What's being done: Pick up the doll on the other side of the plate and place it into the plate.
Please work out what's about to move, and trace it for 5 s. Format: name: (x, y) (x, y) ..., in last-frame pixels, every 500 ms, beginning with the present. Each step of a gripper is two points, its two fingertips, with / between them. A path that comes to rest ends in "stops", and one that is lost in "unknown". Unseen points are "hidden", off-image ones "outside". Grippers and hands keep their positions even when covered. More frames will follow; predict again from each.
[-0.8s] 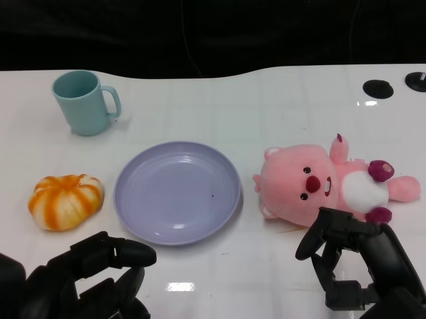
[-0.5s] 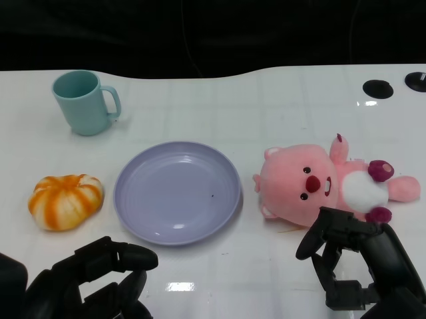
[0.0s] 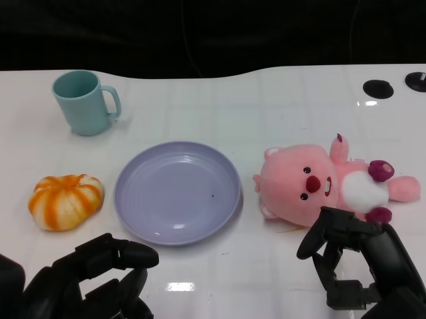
pink plush doll: (326, 185) (326, 185) (326, 185) (326, 185) (326, 185) (326, 185) (326, 184) (322, 178) (318, 174) (316, 174) (314, 172)
left gripper: (144, 269)/(157, 259) (149, 270)/(162, 261) (152, 271)/(165, 261) (153, 271)/(167, 261) (153, 273)/(166, 263) (150, 274)/(163, 264) (148, 274)/(162, 265) (148, 277)/(162, 268) (147, 278)/(161, 268) (148, 276)/(162, 266) (148, 274)/(162, 265)
right gripper: (315, 255)/(300, 257) (317, 248)/(300, 242) (332, 237)/(316, 188) (343, 229)/(327, 153) (347, 225)/(332, 150) (348, 216)/(334, 153) (341, 207)/(328, 156) (333, 198)/(321, 147) (327, 192)/(316, 143) (324, 190)/(313, 144) (322, 188)/(312, 144)

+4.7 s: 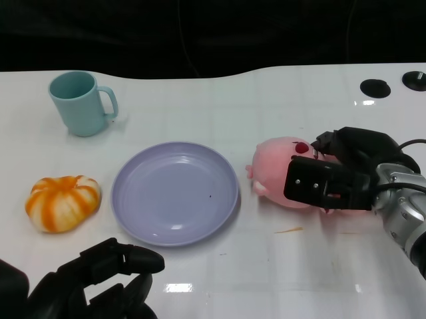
pink plush doll: (316, 174) (313, 170) (310, 166) (281, 148) (223, 140) (179, 154) (175, 175) (183, 168) stops
right gripper: (323, 189)/(312, 146) (321, 187)/(312, 143) (319, 185)/(312, 140) (294, 167)/(283, 121) (237, 158)/(222, 110) (195, 171)/(174, 120) (195, 191)/(159, 133) (198, 195)/(166, 121) (230, 205)/(209, 123) (271, 211)/(255, 168) (313, 233)/(297, 231)

